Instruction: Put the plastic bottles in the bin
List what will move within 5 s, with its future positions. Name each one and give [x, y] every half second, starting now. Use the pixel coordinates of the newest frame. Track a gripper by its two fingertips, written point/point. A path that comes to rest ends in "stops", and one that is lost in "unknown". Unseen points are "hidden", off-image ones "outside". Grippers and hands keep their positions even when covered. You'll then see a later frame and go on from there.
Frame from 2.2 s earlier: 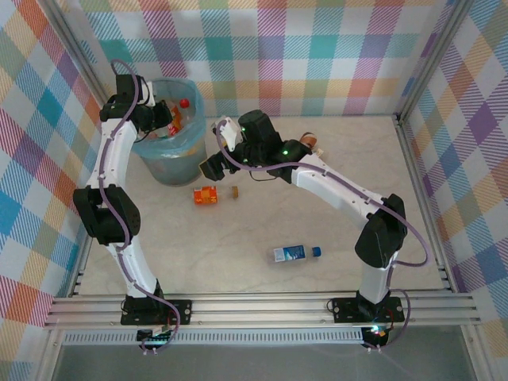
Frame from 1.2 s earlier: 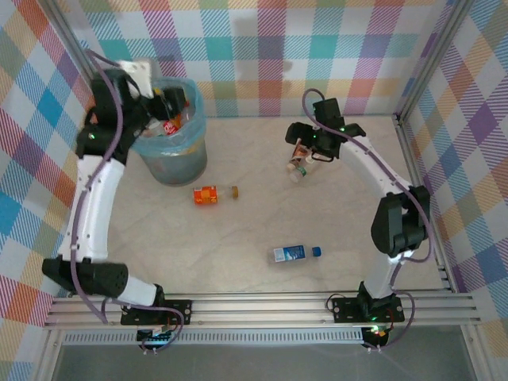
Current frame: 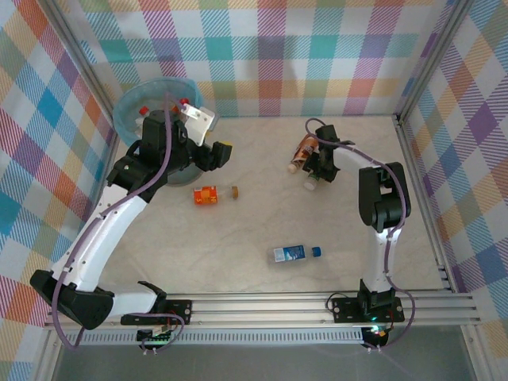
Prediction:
clear bottle with green band: [317, 171] [316, 169] [273, 164] [258, 161] [254, 158] [249, 156] [177, 111] [156, 98] [163, 105] [168, 112] [172, 117]
robot's left gripper: [210, 133]/[230, 145] [199, 121]/[226, 127] [227, 133]/[250, 131] [240, 142]/[258, 138] [245, 146]/[258, 143] [228, 136]/[241, 133] [137, 89]/[153, 81] [129, 77]/[142, 68] [131, 81]/[149, 69] [142, 92]/[156, 83] [149, 85]/[166, 77]
robot's right gripper: [309, 170]/[322, 176] [310, 172]/[323, 177] [253, 168]/[264, 162] [246, 172]/[255, 164] [244, 174]/[253, 167] [242, 172]/[258, 162] [228, 144]/[242, 136] [211, 134]/[225, 127] [207, 134]/[221, 125] [206, 135]/[221, 126] [246, 125]/[266, 125]

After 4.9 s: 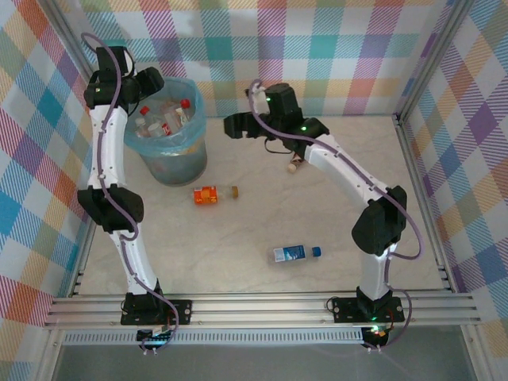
blue-label bottle: [294, 253] [294, 253] [294, 253] [294, 253] [294, 250] [283, 233] [268, 207] [259, 184] [256, 185] [223, 154] [168, 102]
robot's left gripper: [143, 88]/[158, 80] [207, 111]/[227, 116] [236, 195]/[246, 220] [225, 222]/[229, 255] [223, 222]/[227, 253] [216, 201]/[228, 231] [221, 167]/[243, 173] [230, 173]/[247, 170] [236, 175]/[250, 171] [214, 156]/[226, 152] [142, 85]/[155, 77]
robot's right gripper: [227, 123]/[246, 120] [290, 161]/[311, 167] [282, 246]/[292, 218] [301, 268]/[298, 241] [295, 260]/[293, 241] [288, 250]/[288, 233] [261, 211]/[267, 195] [250, 198]/[257, 182] [247, 199]/[254, 182] [241, 195]/[252, 170] [229, 183]/[240, 157]

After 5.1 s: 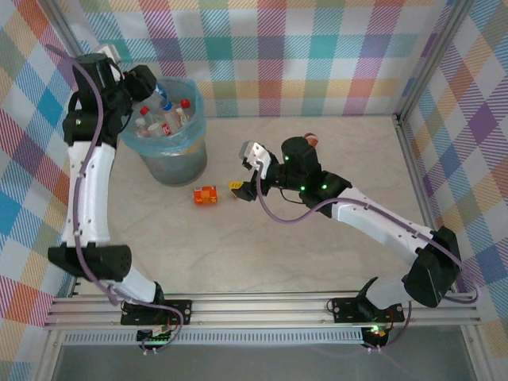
blue-label bottle: [157, 91] [150, 91] [156, 102] [153, 113] [156, 121] [167, 121] stops
robot's left gripper: [133, 82]/[146, 74] [127, 83]/[137, 73] [132, 93]/[146, 75] [129, 104]/[143, 89] [137, 119]/[148, 111] [135, 115]/[148, 107] [152, 100]/[171, 95] [247, 141]/[264, 155] [272, 151]/[285, 167] [277, 158]/[289, 173] [279, 150]/[292, 163]
robot's right gripper: [229, 183]/[240, 158] [224, 184]/[232, 158] [223, 187]/[229, 162] [222, 188]/[229, 162] [221, 190]/[227, 164] [222, 187]/[229, 161] [258, 129]/[285, 123] [293, 136]/[315, 141] [295, 144]/[316, 152] [294, 147]/[314, 155] [295, 151]/[311, 158]

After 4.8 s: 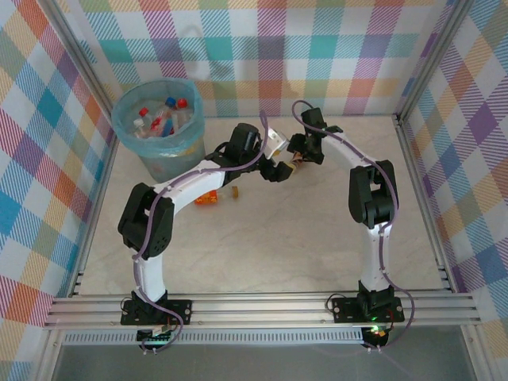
brown coffee bottle: [302, 152] [302, 152] [306, 152] [309, 152] [311, 167] [294, 158] [261, 151] [233, 160] [233, 159] [224, 153] [213, 146]
robot's left gripper: [279, 153]/[292, 168] [274, 146]/[288, 158] [272, 143]/[287, 153] [266, 139]/[283, 148] [246, 160]/[264, 158] [236, 150]/[255, 147] [221, 137]/[242, 138] [238, 149]/[256, 161] [245, 149]/[256, 157] [242, 147]/[253, 154] [232, 144]/[244, 148]
robot's right gripper: [295, 149]/[312, 156] [293, 157]/[308, 165] [296, 161]/[306, 167] [297, 162]/[306, 167] [301, 177]/[307, 182] [289, 178]/[296, 182] [255, 168]/[260, 166] [233, 184]/[236, 177] [231, 185]/[234, 178] [230, 183]/[233, 176] [228, 184]/[236, 170]

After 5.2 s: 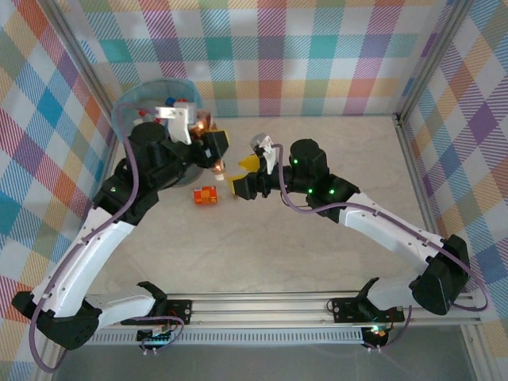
brown coffee bottle: [208, 143] [154, 105] [148, 105] [152, 110] stops
robot's left gripper: [209, 129]/[225, 131] [140, 87]/[157, 82] [126, 96]/[144, 91] [130, 96]/[152, 93] [144, 105]/[156, 103] [139, 105]/[159, 99] [136, 108]/[162, 108] [156, 164]/[180, 170] [162, 197]/[184, 197] [161, 211]/[183, 206] [159, 212]/[181, 207]
robot's right gripper: [229, 180]/[240, 165] [220, 169]/[231, 155] [205, 160]/[216, 143] [206, 157]/[216, 142] [208, 156]/[218, 142] [209, 158]/[218, 143] [214, 163]/[223, 147] [225, 183]/[233, 165] [231, 198]/[240, 181] [230, 204]/[235, 188] [228, 204]/[231, 189]

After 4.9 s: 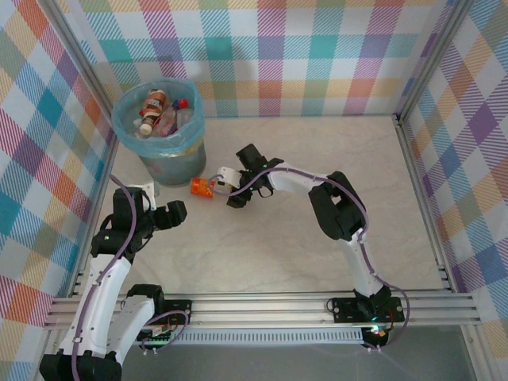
orange-label bottle: [211, 189] [211, 186] [210, 187] [223, 187] [229, 184] [231, 183] [230, 180] [218, 166] [198, 142] [163, 113] [123, 104]
robot's left gripper: [160, 212]/[182, 207] [158, 212]/[181, 207] [158, 212]/[181, 207] [169, 196]/[188, 189] [202, 172]/[217, 170] [217, 165]/[227, 163] [215, 164]/[225, 162] [201, 153]/[214, 152] [179, 125]/[196, 124] [137, 91]/[158, 88] [103, 88]/[123, 84]
robot's right gripper: [228, 202]/[231, 187] [226, 202]/[229, 188] [227, 199]/[230, 191] [242, 205]/[245, 196] [241, 200]/[245, 191] [241, 204]/[244, 195] [241, 208]/[247, 190] [242, 201]/[251, 180] [230, 176]/[240, 156] [214, 151]/[225, 136] [201, 152]/[213, 137]

